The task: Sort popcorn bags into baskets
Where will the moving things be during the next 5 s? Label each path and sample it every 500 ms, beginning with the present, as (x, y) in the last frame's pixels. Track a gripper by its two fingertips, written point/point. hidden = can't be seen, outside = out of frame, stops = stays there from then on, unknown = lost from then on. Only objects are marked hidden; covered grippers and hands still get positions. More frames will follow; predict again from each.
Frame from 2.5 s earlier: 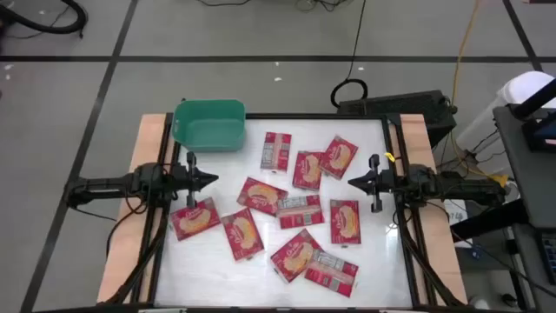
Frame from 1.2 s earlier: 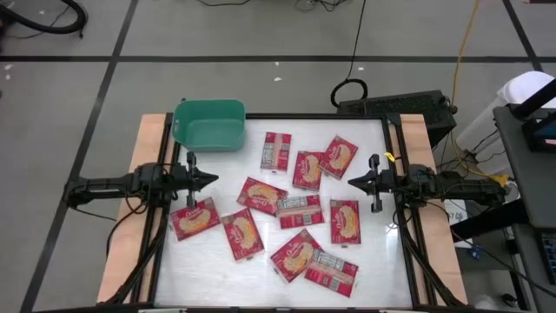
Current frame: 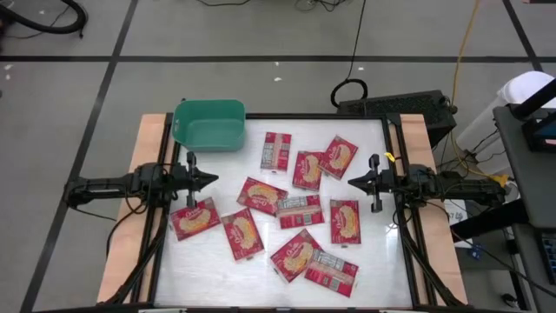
robot's left gripper: (219, 178)/(219, 179) (219, 178)/(219, 179) (219, 178)/(219, 179) (219, 178)/(219, 179) (219, 178)/(219, 178) (218, 177)/(218, 177) (218, 177)/(218, 177) (215, 174)/(215, 174) (213, 165)/(213, 165) (233, 171)/(233, 172) (244, 176)/(244, 176)
robot's right gripper: (347, 184)/(347, 184) (347, 184)/(347, 184) (347, 184)/(347, 184) (348, 182)/(348, 182) (356, 171)/(356, 171) (339, 160)/(339, 160) (331, 169)/(331, 169) (333, 180)/(335, 173) (331, 179)/(338, 166) (333, 177)/(336, 173) (322, 177)/(322, 177)

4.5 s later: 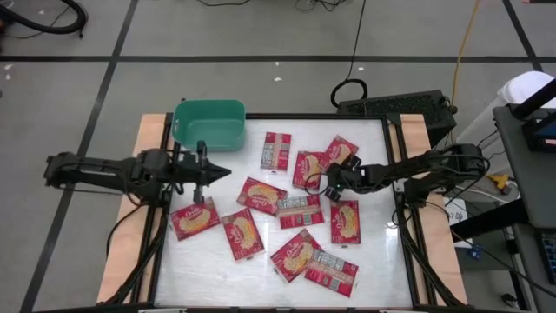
red popcorn bag: (338, 156) (337, 162) (336, 163) (336, 163) (335, 165) (333, 167) (332, 170) (332, 171) (333, 173) (332, 177) (332, 179)
robot's left gripper: (233, 171)/(233, 172) (244, 176)/(244, 176) (251, 180)/(251, 181) (256, 179)/(256, 182) (256, 178)/(256, 181) (259, 177)/(259, 180) (266, 179)/(266, 182) (266, 179)/(266, 182) (265, 169)/(266, 172) (265, 167)/(266, 169) (265, 161)/(265, 164)
robot's right gripper: (333, 177)/(336, 173) (322, 177)/(322, 177) (327, 184)/(328, 182) (331, 184)/(331, 174) (324, 178)/(325, 178) (307, 184)/(307, 184) (319, 165)/(321, 160) (323, 156)/(326, 147) (323, 163)/(323, 160) (321, 164)/(321, 164) (319, 167)/(320, 159)

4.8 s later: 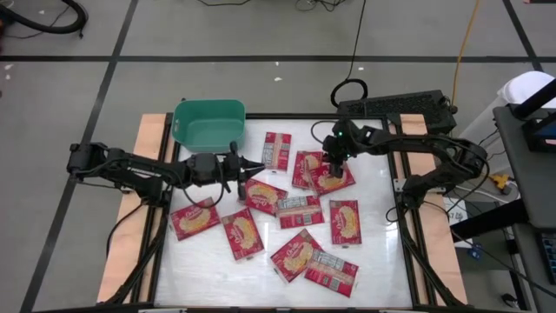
red popcorn bag: (332, 178) (333, 179) (328, 179) (324, 181) (322, 183) (319, 183) (313, 184) (307, 184) (295, 182) (288, 172) (286, 169)
robot's left gripper: (265, 164)/(265, 167) (264, 158)/(265, 160) (264, 158)/(265, 161) (266, 160)/(266, 163) (277, 161)/(280, 171) (280, 162)/(283, 172) (280, 163)/(282, 173) (278, 161)/(281, 171) (277, 161)/(280, 171) (275, 156)/(280, 169) (280, 158)/(282, 166)
robot's right gripper: (320, 161)/(321, 157) (319, 173)/(320, 163) (318, 169)/(318, 169) (310, 168)/(310, 168) (319, 167)/(320, 165) (325, 168)/(327, 159) (325, 172)/(325, 166) (314, 174)/(314, 174) (304, 170)/(304, 170) (303, 165)/(303, 165) (303, 162)/(303, 162)

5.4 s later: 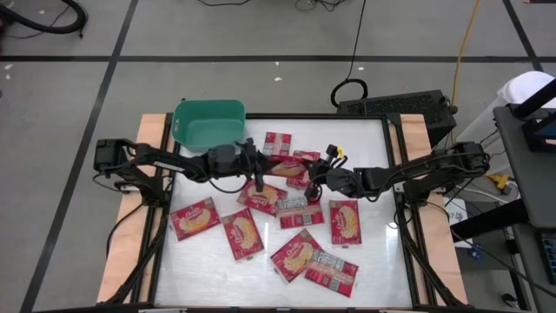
red popcorn bag: (284, 167) (269, 157) (243, 128) (225, 123) (215, 119) (215, 122) (216, 125) (216, 128) (216, 131) (221, 133) (222, 133)
robot's left gripper: (280, 160)/(280, 161) (262, 149)/(263, 150) (233, 123)/(233, 124) (218, 117)/(219, 118) (208, 116)/(209, 116) (213, 114)/(214, 114) (217, 122)/(218, 122) (209, 121)/(212, 122) (203, 115)/(211, 117) (204, 108)/(214, 113) (215, 119)/(223, 126)
robot's right gripper: (302, 161)/(302, 161) (299, 162)/(303, 156) (302, 174)/(306, 169) (303, 176)/(307, 170) (309, 179)/(313, 174) (307, 177)/(311, 171) (307, 176)/(310, 170) (306, 180)/(309, 173) (306, 180)/(309, 173) (306, 179)/(309, 173) (306, 172)/(310, 166)

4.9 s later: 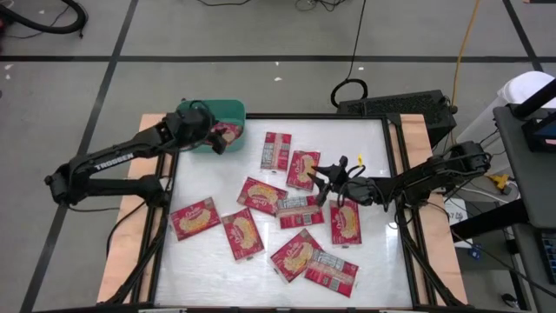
robot's left gripper: (219, 121)/(226, 128) (215, 119)/(219, 121) (222, 129)/(222, 129) (215, 129)/(215, 129) (215, 122)/(216, 123) (238, 138)/(239, 139) (249, 149)/(250, 150) (250, 152)/(251, 155) (250, 153)/(251, 155) (257, 159)/(258, 162) (278, 160)/(282, 172)
robot's right gripper: (307, 173)/(310, 168) (306, 169)/(310, 164) (309, 167)/(313, 162) (309, 167)/(313, 162) (309, 166)/(313, 161) (298, 160)/(303, 150) (298, 150)/(300, 140) (299, 163)/(301, 154) (301, 159)/(301, 158) (300, 145)/(300, 145) (298, 148)/(298, 148)

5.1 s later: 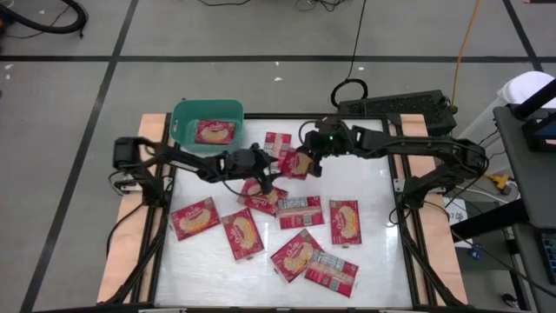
red popcorn bag: (297, 163) (295, 163) (287, 166) (282, 167) (277, 168) (273, 169) (270, 163) (267, 163) (265, 157) (234, 130) (215, 111)
robot's left gripper: (279, 160)/(284, 173) (282, 171)/(282, 173) (267, 168)/(267, 169) (256, 172)/(256, 173) (256, 171)/(257, 172) (246, 156)/(249, 166) (247, 154)/(249, 167) (253, 157)/(253, 165) (249, 151)/(249, 153) (219, 122)/(220, 123) (199, 110)/(200, 111)
robot's right gripper: (297, 150)/(297, 150) (295, 154)/(295, 154) (302, 164)/(302, 161) (287, 173)/(289, 159) (281, 171)/(281, 169) (282, 165)/(282, 165) (283, 161)/(283, 161) (281, 160)/(281, 160) (282, 153)/(284, 148) (285, 145)/(289, 134) (284, 149)/(288, 138)

